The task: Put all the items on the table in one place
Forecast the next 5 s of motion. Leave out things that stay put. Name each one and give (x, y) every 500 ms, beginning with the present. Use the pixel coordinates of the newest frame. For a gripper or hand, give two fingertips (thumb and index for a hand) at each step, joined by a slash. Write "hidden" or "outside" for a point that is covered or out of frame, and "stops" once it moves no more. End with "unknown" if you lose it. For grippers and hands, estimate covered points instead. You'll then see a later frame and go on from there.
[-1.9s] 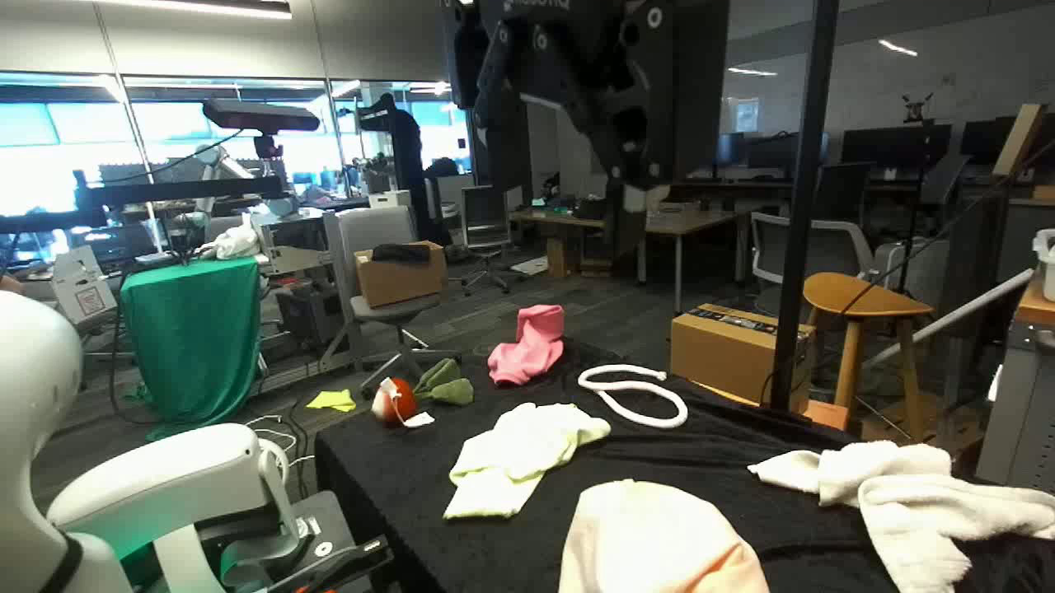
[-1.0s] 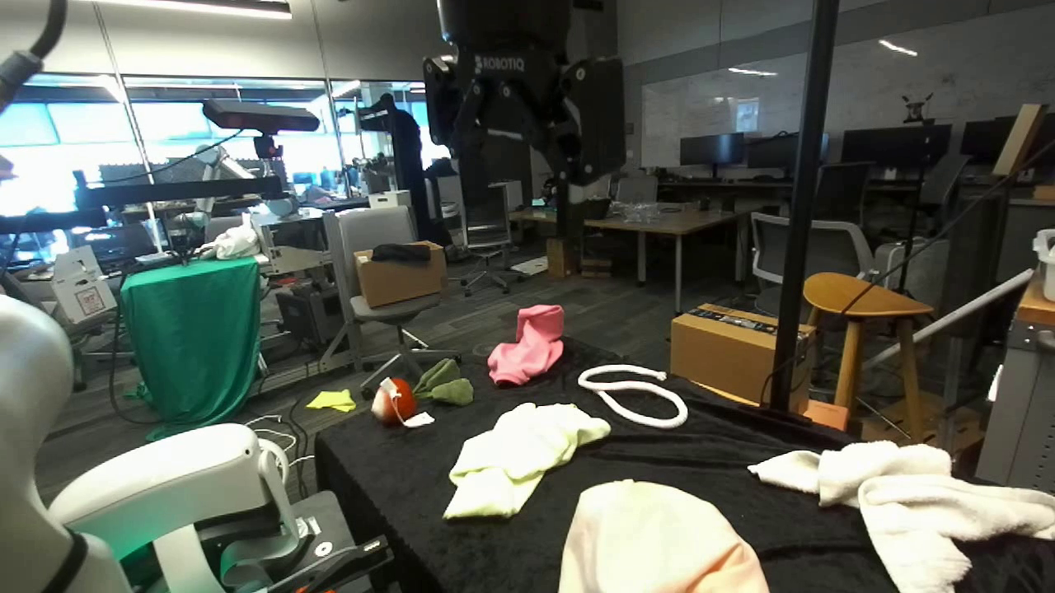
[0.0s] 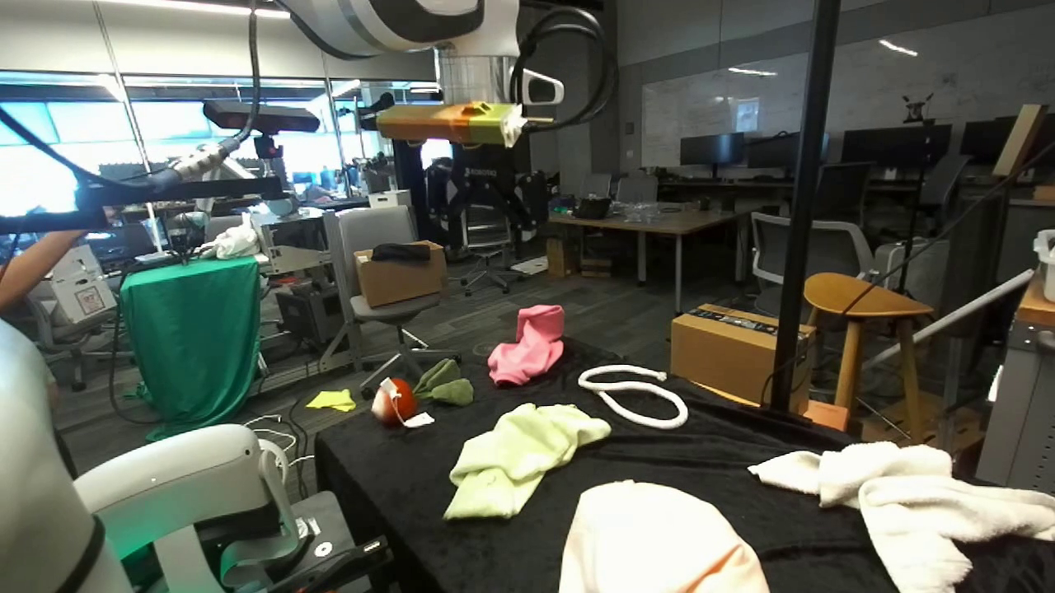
hand on the right: (112, 199)/(125, 204) (142, 207)/(158, 213) (175, 224)/(186, 229) (201, 229)/(214, 235) (210, 237)/(222, 242) (214, 250)/(227, 255) (219, 253)/(231, 258) (221, 257)/(232, 262) (221, 263)/(232, 267) stops
gripper: (523, 256)/(462, 248) (511, 271)/(460, 262) (498, 289)/(452, 284) (508, 300)/(465, 298) (515, 297)/(475, 295) (523, 305)/(486, 301) (532, 315)/(498, 309) (534, 315)/(502, 307) (540, 327)/(509, 318) (543, 335)/(513, 326) (532, 336)/(520, 331)

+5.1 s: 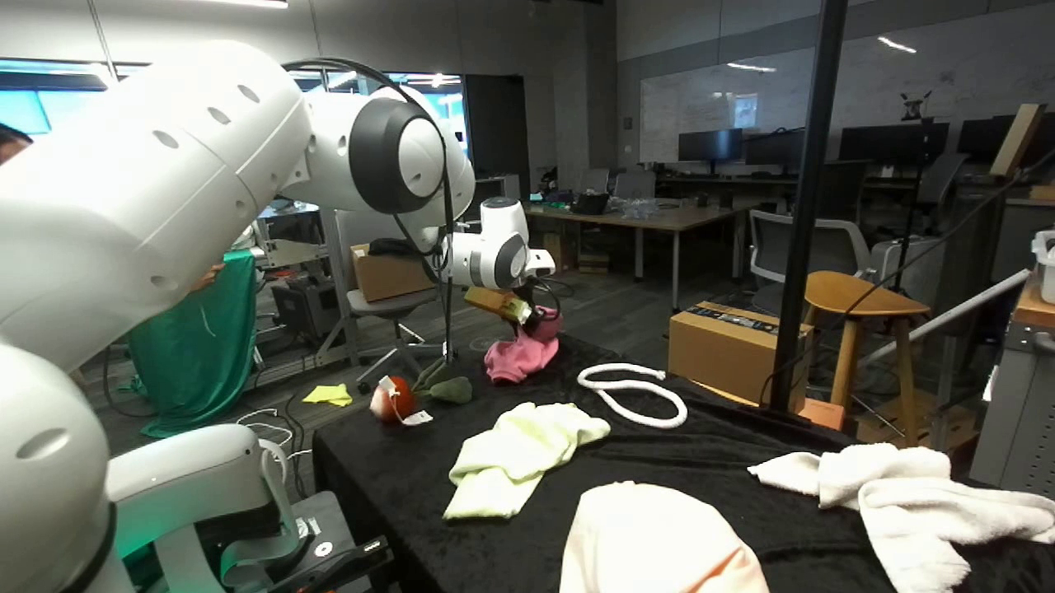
pink cloth: (524, 348) (515, 346) (524, 324) (557, 305) (596, 324) (626, 371) (635, 391) stops
hand on the right: (214, 264)/(224, 269) outside outside (130, 226)/(147, 231) (130, 230)/(148, 234) (129, 239)/(151, 240) (112, 245)/(135, 248) (100, 264)/(129, 270) (93, 289)/(128, 296) (111, 330)/(146, 334) (127, 371)/(167, 380)
gripper: (529, 335)/(519, 332) (515, 328)/(512, 327) (528, 293)/(525, 292) (562, 260)/(559, 259) (612, 254)/(608, 254) (637, 282)/(631, 282) (652, 289)/(617, 288) (691, 302)/(636, 297) (753, 332)/(686, 321) (827, 340)/(747, 327) (886, 387)/(799, 366)

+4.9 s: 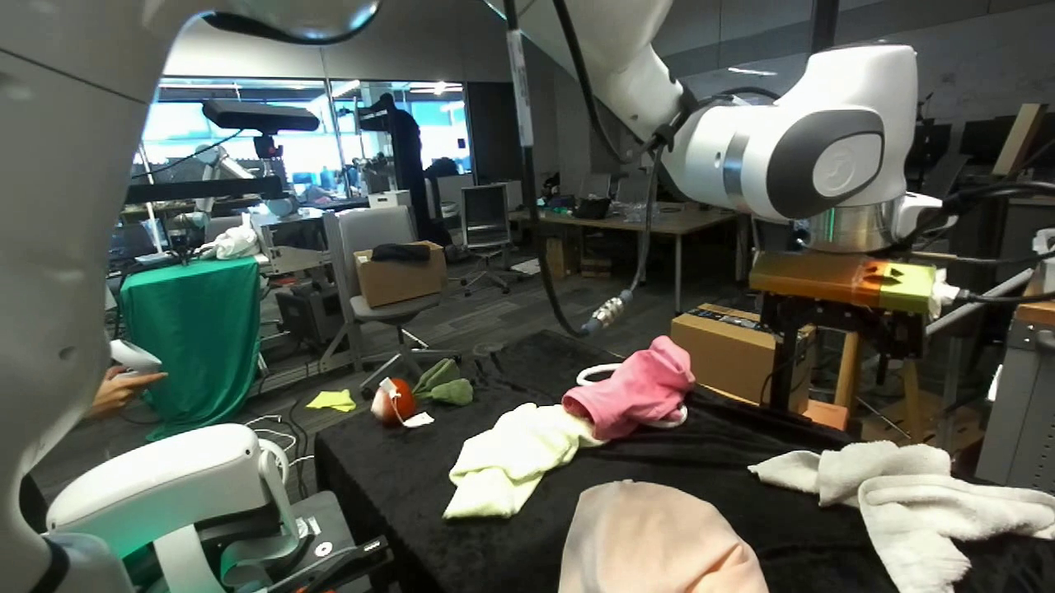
white towel: (907, 502) (907, 502) (907, 502) (906, 503) (906, 503) (904, 504) (898, 504) (893, 503) (865, 485) (812, 441) (726, 392)
hand on the right: (127, 366)/(166, 376) (130, 403)/(173, 411) (124, 428)/(160, 439) (114, 437)/(143, 447) (110, 433)/(143, 445) (106, 429)/(142, 441) (99, 423)/(134, 432) outside outside outside outside
gripper: (881, 380)/(794, 360) (916, 426)/(829, 401) (948, 469)/(858, 436) (963, 502)/(874, 461) (974, 511)/(884, 466) (957, 522)/(871, 475) (929, 515)/(881, 489) (910, 500)/(897, 494) (879, 470)/(867, 463) (835, 417)/(822, 411) (731, 361)/(719, 357)

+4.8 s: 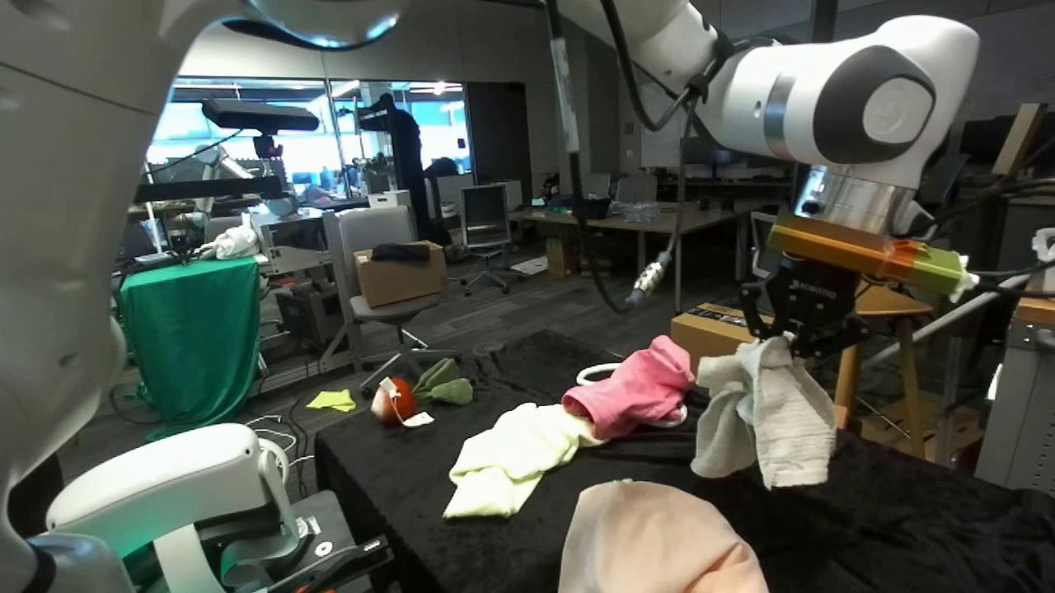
white towel: (767, 410) (665, 364) (641, 349) (624, 352) (615, 399) stops
hand on the left: outside outside outside (77, 426)/(73, 441) (82, 423)/(77, 440) (88, 420)/(84, 439) (97, 416)/(94, 436) stops
gripper: (782, 382)/(770, 378) (670, 332)/(661, 329) (641, 319)/(633, 317) (630, 313)/(621, 311) (638, 322)/(600, 310) (662, 366)/(605, 347) (669, 419)/(607, 386) (678, 494)/(618, 440) (662, 546)/(612, 475) (652, 576)/(604, 498) outside/(626, 531)

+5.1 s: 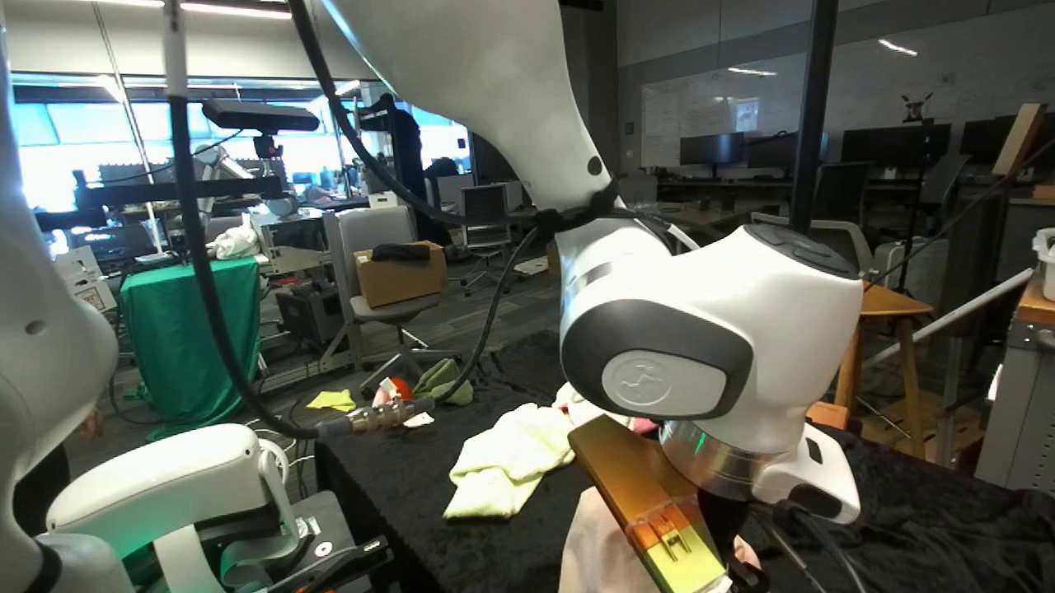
peach cloth: (656, 545) (656, 545) (655, 546) (655, 547) (653, 547) (651, 547) (650, 547) (641, 542) (636, 530) (635, 491) (621, 428)
gripper: outside/(637, 537) outside/(647, 543) (666, 584)/(614, 506) (629, 566)/(582, 492) (611, 543)/(564, 476) (606, 533)/(559, 469) (611, 528)/(572, 479) (581, 504)/(571, 491) (553, 453)/(549, 447) (578, 389)/(574, 385) (588, 320)/(584, 317)

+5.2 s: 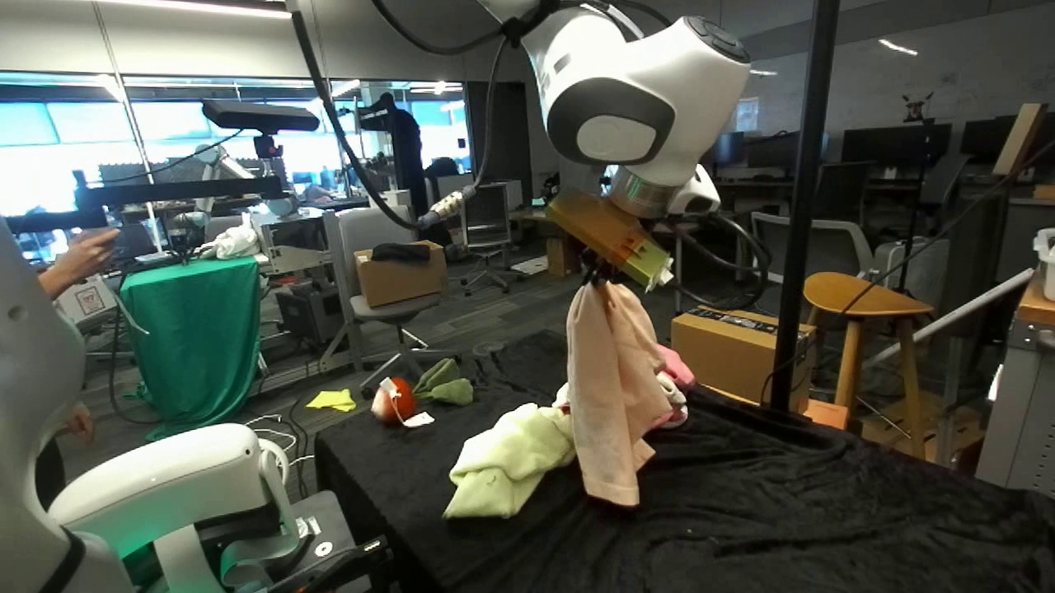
peach cloth: (615, 387) (635, 356) (646, 372) (649, 387) (652, 401) stops
hand on the right: (92, 231)/(120, 231) (100, 245)/(128, 244) (96, 257)/(132, 255) (79, 271)/(112, 273) (62, 286)/(93, 290) (63, 285)/(96, 292) (84, 297)/(119, 303) (94, 303)/(128, 309) (93, 299)/(121, 305) (92, 297)/(120, 303) (92, 280)/(120, 287)
gripper: (592, 289)/(589, 287) (625, 252)/(621, 250) (644, 272)/(639, 270) (651, 300)/(618, 285) (627, 366)/(576, 340) (586, 421)/(537, 391) (557, 421)/(512, 394) (540, 445)/(498, 424) (544, 454)/(502, 435) (541, 448)/(514, 435) (530, 439)/(524, 437)

